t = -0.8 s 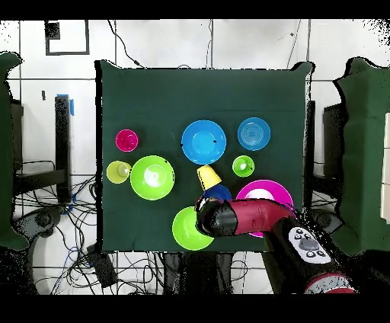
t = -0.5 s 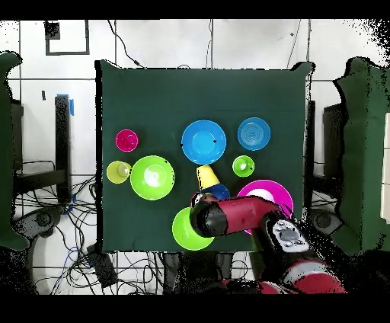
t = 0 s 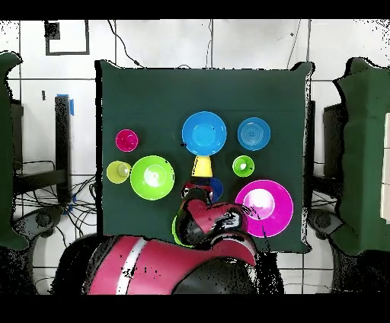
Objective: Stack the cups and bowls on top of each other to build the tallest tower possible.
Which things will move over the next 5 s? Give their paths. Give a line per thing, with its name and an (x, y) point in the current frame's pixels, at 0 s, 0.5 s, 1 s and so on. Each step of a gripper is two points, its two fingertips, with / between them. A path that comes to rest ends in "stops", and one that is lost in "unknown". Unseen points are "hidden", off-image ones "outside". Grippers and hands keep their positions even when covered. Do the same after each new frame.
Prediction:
yellow cup: (202, 167) (211, 164) (215, 164) (217, 163) (218, 162) (220, 162) stops
dark blue cup: (209, 191) (218, 189) (224, 187) (228, 185) (232, 184) (233, 183) (234, 182) stops
gripper: (195, 178)/(205, 179) (204, 175)/(215, 177) (210, 174)/(221, 175) (214, 172)/(225, 173) (217, 171)/(227, 172) (218, 170)/(229, 171) (218, 170)/(229, 171) stops

